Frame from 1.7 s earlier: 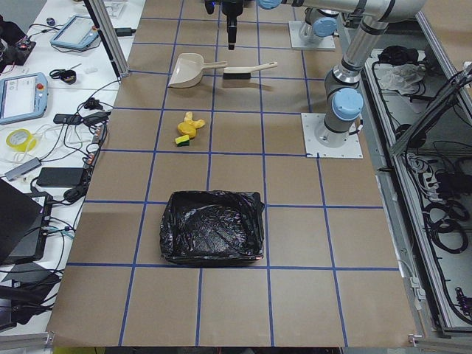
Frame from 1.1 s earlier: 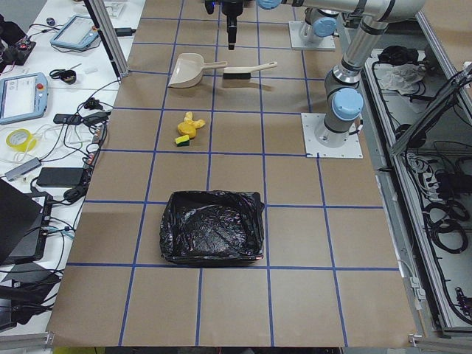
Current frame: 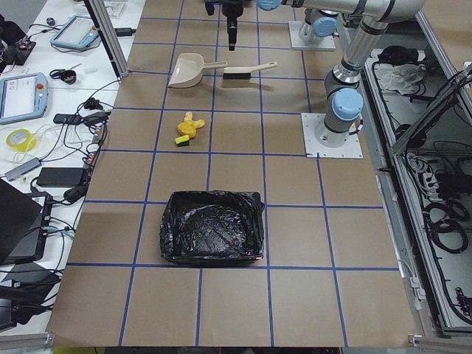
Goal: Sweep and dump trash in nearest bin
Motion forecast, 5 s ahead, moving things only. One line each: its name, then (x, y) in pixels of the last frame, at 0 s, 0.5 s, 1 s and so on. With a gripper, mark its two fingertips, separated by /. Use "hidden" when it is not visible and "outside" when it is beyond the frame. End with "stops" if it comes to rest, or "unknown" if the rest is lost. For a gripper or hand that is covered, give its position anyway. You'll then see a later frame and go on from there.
robot's left gripper: (231, 51)/(230, 37) (231, 52)/(230, 38) (231, 55)/(230, 41) (213, 64)/(213, 50) (191, 74)/(192, 60) (189, 74)/(192, 60) (199, 71)/(202, 58) (205, 73)/(209, 60) (209, 76)/(212, 65) (210, 74)/(212, 66) (207, 70)/(209, 65)
robot's right gripper: outside outside (239, 7)/outside (248, 32)/(247, 21) (257, 54)/(256, 42) (265, 69)/(262, 57) (267, 73)/(265, 62) (270, 75)/(267, 64) (269, 74)/(267, 68) stops

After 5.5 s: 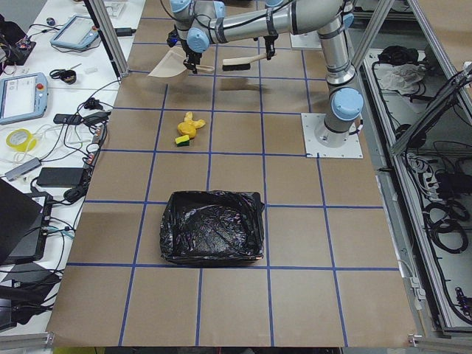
beige dustpan: (174, 65) (172, 78) (174, 100) (180, 130) (184, 158) (185, 164) (186, 169) (185, 169) (184, 167) stops
beige brush with black bristles: (243, 62) (234, 48) (225, 49) (216, 60) (208, 70) (208, 82) (209, 94) (211, 103) (209, 110) (208, 116) (205, 123)
yellow and green sponge: (182, 141) (182, 141) (182, 141) (182, 141) (182, 141) (182, 141) (182, 141) (182, 141) (182, 141) (182, 143) (182, 151)
robot's left gripper: (196, 74)/(199, 69) (192, 88)/(197, 83) (191, 114)/(197, 109) (186, 147)/(194, 144) (179, 175)/(188, 174) (180, 183)/(188, 182) (177, 185)/(185, 185) (176, 185)/(184, 185) (175, 182)/(183, 181) stops
robot's right gripper: (268, 61)/(267, 57) (257, 51)/(256, 47) (243, 52)/(242, 48) (235, 60)/(235, 57) (229, 74)/(231, 70) (227, 89)/(230, 86) (230, 102)/(233, 99) (232, 110)/(235, 107) (231, 118)/(233, 115) (225, 125)/(227, 121) (222, 131)/(223, 127)

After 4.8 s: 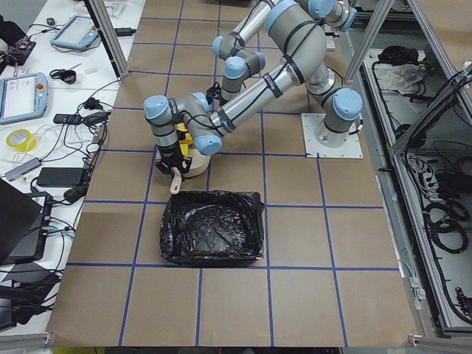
beige brush with black bristles: (206, 121) (204, 127) (202, 134) (205, 135) (208, 136) (204, 134) (199, 132) (194, 130) (190, 129) stops
yellow and green sponge: (182, 150) (181, 154) (179, 159) (179, 161) stops
pale yellow croissant: hidden hidden (194, 146) (193, 152) (191, 159) stops
robot's right gripper: (222, 130)/(224, 126) (222, 134)/(223, 130) (225, 139)/(226, 136) (231, 147)/(232, 143) (235, 144)/(236, 141) (239, 136)/(240, 132) (227, 121)/(229, 117) (215, 121)/(218, 118) (206, 123)/(209, 120) (201, 127)/(203, 123) (200, 129)/(202, 125)

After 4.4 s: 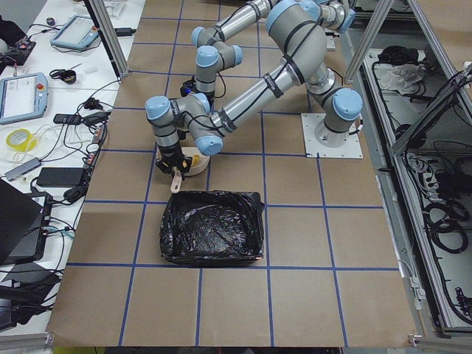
beige dustpan: (183, 164) (183, 164) (183, 164) (183, 164) (182, 164) (182, 164) (181, 162) (180, 159) (180, 156) (187, 154) (203, 178)
beige brush with black bristles: (187, 128) (187, 129) (187, 130) (190, 132) (194, 135) (198, 139) (196, 124) (192, 105) (190, 81) (194, 49) (208, 41)
yellow and green sponge: (179, 164) (179, 164) (179, 164) (179, 164) (179, 164) (179, 164) hidden hidden hidden (172, 157) (188, 185)
oval orange-yellow food piece: hidden hidden hidden hidden hidden hidden hidden hidden hidden (169, 146) (183, 172)
pale yellow croissant: (191, 160) (191, 160) (191, 160) (191, 160) (191, 160) (192, 160) (191, 158) (190, 155) (191, 152) (199, 151) (216, 174)
robot's left gripper: (176, 180)/(184, 180) (176, 180)/(184, 179) (176, 180)/(184, 179) (176, 179)/(184, 179) (176, 179)/(184, 179) (176, 179)/(184, 179) (176, 179)/(184, 179) (176, 178)/(183, 178) (173, 171)/(181, 171) (187, 177)/(195, 176) (211, 208)/(220, 205)
robot's right gripper: (201, 126)/(203, 123) (201, 129)/(203, 125) (199, 128)/(200, 124) (198, 128)/(199, 124) (204, 133)/(205, 129) (218, 141)/(219, 137) (221, 136)/(221, 132) (219, 115)/(220, 111) (217, 81)/(217, 76) (220, 48)/(221, 44) (236, 38)/(236, 35)

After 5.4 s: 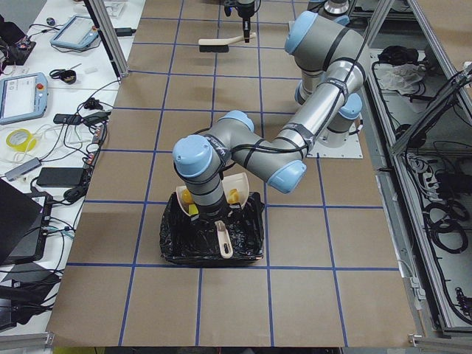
beige dustpan: (214, 202) (221, 223) (220, 240) (214, 251) (207, 244) (196, 228) (178, 193) (159, 159) (156, 134) (156, 113) (160, 93)
beige brush with black bristles: (221, 44) (228, 54) (233, 62) (238, 67) (240, 68) (242, 69) (243, 70) stops
yellow and green sponge: (196, 210) (203, 229) (199, 235) (190, 234) hidden hidden hidden (190, 235) stops
oval orange-yellow food piece: (191, 197) (195, 213) (206, 216) (219, 211) (226, 211) (230, 212) stops
pale yellow croissant: (228, 197) (234, 218) (232, 229) (225, 233) (221, 230) stops
robot's left gripper: (218, 233)/(228, 230) (222, 255)/(233, 253) (210, 273)/(222, 273) (193, 261)/(205, 262) (186, 251)/(198, 252) (171, 243)/(184, 246) (155, 211)/(166, 216) (155, 185)/(166, 186) (165, 146)/(173, 143) (174, 123)/(179, 118) (185, 102)/(188, 97)
robot's right gripper: (246, 43)/(246, 40) (252, 54)/(253, 51) (257, 62)/(257, 59) (263, 67)/(262, 64) (265, 69)/(265, 66) stops

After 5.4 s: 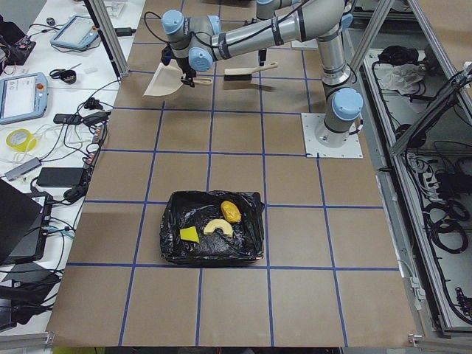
beige dustpan: (171, 80) (178, 76) (184, 72) stops
robot's left gripper: (193, 87)/(195, 82) (205, 76)/(206, 72) (207, 74)/(208, 70) (206, 73)/(207, 69) (207, 73)/(208, 68) (206, 67)/(208, 54) (225, 50)/(227, 37) (247, 46)/(249, 33) (247, 48)/(248, 34) (232, 47)/(234, 32) (228, 46)/(231, 31)
robot's right gripper: (261, 67)/(260, 58) (252, 49)/(251, 38) (247, 30)/(244, 20) (242, 18)/(239, 8) outside outside outside outside stops

